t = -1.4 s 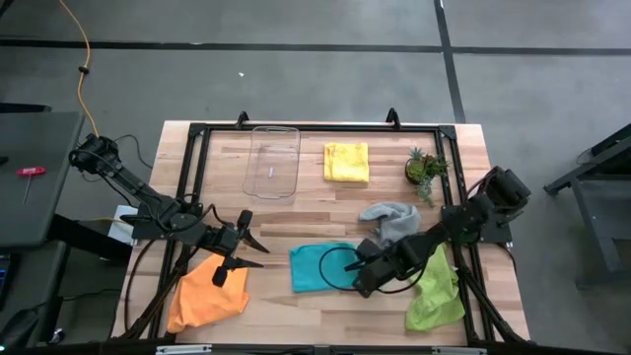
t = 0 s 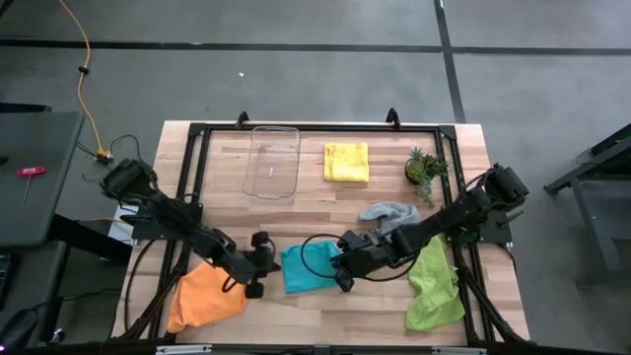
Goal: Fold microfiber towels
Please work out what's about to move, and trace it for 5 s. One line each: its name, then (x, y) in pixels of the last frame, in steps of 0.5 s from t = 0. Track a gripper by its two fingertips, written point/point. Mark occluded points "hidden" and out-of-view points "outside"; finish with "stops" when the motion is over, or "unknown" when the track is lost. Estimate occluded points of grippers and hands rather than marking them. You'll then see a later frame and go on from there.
robot's right gripper: (333, 265)/(333, 265) (328, 266)/(328, 266) (315, 265)/(315, 265) (311, 268)/(311, 268) (310, 267)/(310, 267) (303, 268)/(306, 260) (319, 265)/(321, 251) (318, 263)/(318, 262) (315, 261)/(315, 261) (300, 243)/(300, 243) (323, 240)/(326, 232)

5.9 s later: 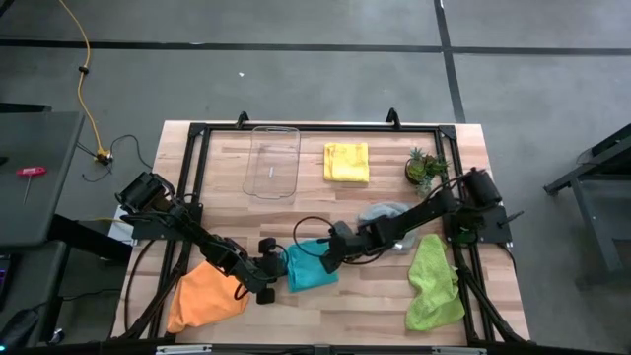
teal towel: (312, 265) (312, 265) (309, 264) (325, 232) (334, 196) (329, 163) (338, 156) (348, 157) (352, 158) stops
robot's left gripper: (288, 273)/(288, 273) (288, 273)/(288, 273) (287, 269)/(287, 269) (274, 260)/(274, 260) (274, 256)/(274, 256) (274, 256)/(274, 256) (272, 255)/(272, 255) (273, 256)/(273, 256) (273, 257)/(273, 257) (272, 258)/(272, 258) (277, 264)/(277, 264)
robot's right gripper: (324, 262)/(335, 254) (329, 261)/(336, 256) (327, 261)/(327, 261) (339, 234)/(339, 234) (341, 191)/(341, 191) (333, 156)/(333, 156) (349, 151)/(349, 151) (369, 154)/(369, 154) (369, 155)/(370, 154) (364, 158)/(375, 151) (344, 208)/(347, 194)

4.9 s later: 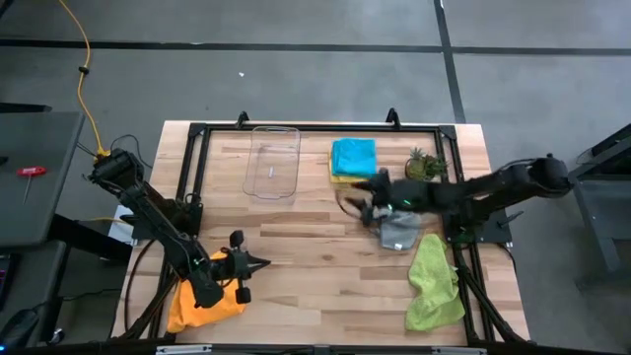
gray towel: (394, 224) (394, 224) (394, 224) (394, 224) (394, 224) (393, 225) (373, 229) (353, 232) (340, 235) (336, 236) (332, 237)
robot's left gripper: (271, 262)/(271, 262) (307, 244)/(307, 244) (284, 241)/(284, 241) (281, 241)/(281, 241) (281, 241)/(281, 241) (280, 242)/(280, 242) (280, 242)/(280, 242) (281, 243)/(281, 243) (295, 237)/(295, 245) (301, 229)/(303, 244) (301, 226)/(303, 240)
robot's right gripper: (344, 198)/(350, 186) (350, 233)/(349, 214) (350, 234)/(349, 215) (349, 230)/(349, 212) (348, 228)/(351, 212) (361, 225)/(363, 210) (361, 218)/(362, 210) (331, 224)/(331, 224) (301, 236)/(301, 236) (299, 238)/(299, 238) (297, 241)/(297, 241)

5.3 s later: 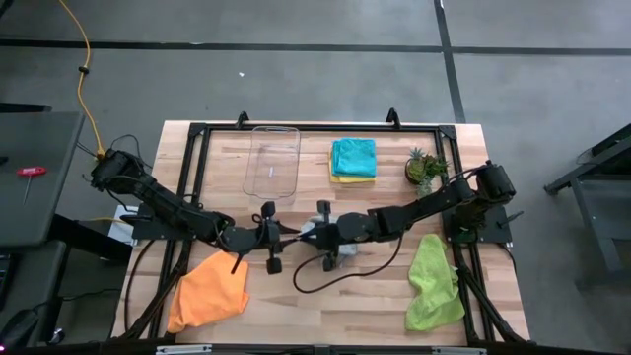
gray towel: (330, 238) (325, 238) (322, 239) (321, 239) (321, 239) (321, 239) (316, 227) (312, 233) (318, 243) (329, 249) (333, 251)
robot's left gripper: (302, 231)/(302, 236) (295, 238)/(295, 238) (284, 241)/(284, 241) (285, 243)/(285, 243) (285, 243)/(285, 243) (285, 242)/(285, 242) (269, 215)/(269, 215) (264, 223)/(264, 223) (270, 236)/(270, 236) (291, 241)/(291, 241) (289, 248)/(289, 249)
robot's right gripper: (298, 240)/(298, 240) (301, 234)/(301, 228) (332, 256)/(332, 241) (350, 267)/(348, 256) (349, 258)/(348, 250) (347, 255)/(347, 254) (360, 218)/(360, 218) (360, 212)/(360, 212) (368, 216)/(368, 216) (379, 219)/(379, 219) (373, 232)/(375, 229)

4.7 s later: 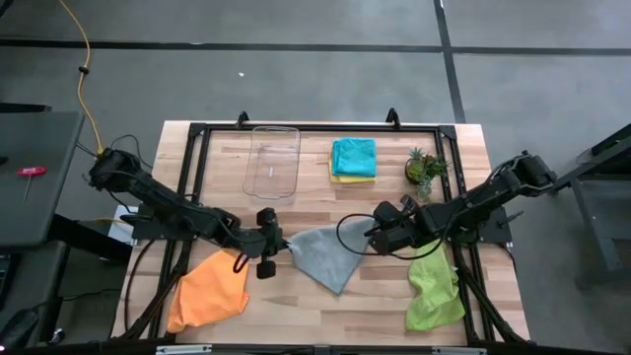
gray towel: (332, 251) (333, 251) (333, 251) (333, 251) (333, 250) (332, 249) (331, 249) (326, 250) (315, 248) (315, 230) (316, 219)
robot's left gripper: (290, 246)/(290, 246) (289, 249)/(289, 249) (289, 249)/(289, 249) (289, 249)/(289, 249) (289, 249)/(289, 249) (289, 249)/(289, 249) (289, 249)/(289, 249) (284, 251)/(284, 251) (277, 241)/(277, 241) (275, 228)/(275, 228) (265, 207)/(265, 207)
robot's right gripper: (378, 219)/(378, 219) (366, 240)/(369, 230) (364, 261)/(365, 246) (350, 293)/(347, 278) (338, 295)/(334, 284) (341, 283)/(340, 279) (338, 288)/(337, 284) (343, 259)/(343, 259) (352, 222)/(352, 222) (361, 205)/(361, 205) (367, 199)/(367, 199)

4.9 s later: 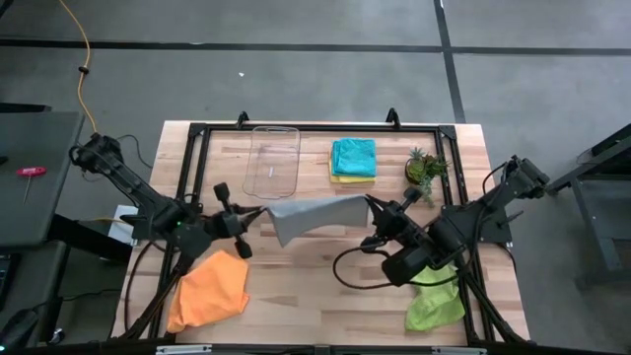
gray towel: (315, 216) (318, 231) (321, 255) (321, 258) (321, 255) (322, 253) (322, 251) (322, 252) (326, 250) stops
robot's left gripper: (266, 207)/(266, 207) (268, 237)/(268, 237) (272, 273)/(272, 273) (275, 272)/(275, 272) (280, 246)/(280, 246) (278, 241)/(278, 241) (281, 232)/(281, 232) (281, 233)/(281, 235) (279, 226)/(281, 234) (287, 246)/(287, 248) (293, 253)/(293, 253)
robot's right gripper: (366, 195)/(366, 195) (370, 231)/(370, 231) (365, 274)/(365, 274) (366, 271)/(366, 271) (364, 244)/(364, 244) (364, 241)/(364, 241) (373, 239)/(373, 239) (374, 239)/(376, 237) (373, 230)/(381, 220) (353, 247)/(357, 239) (351, 260)/(351, 259)

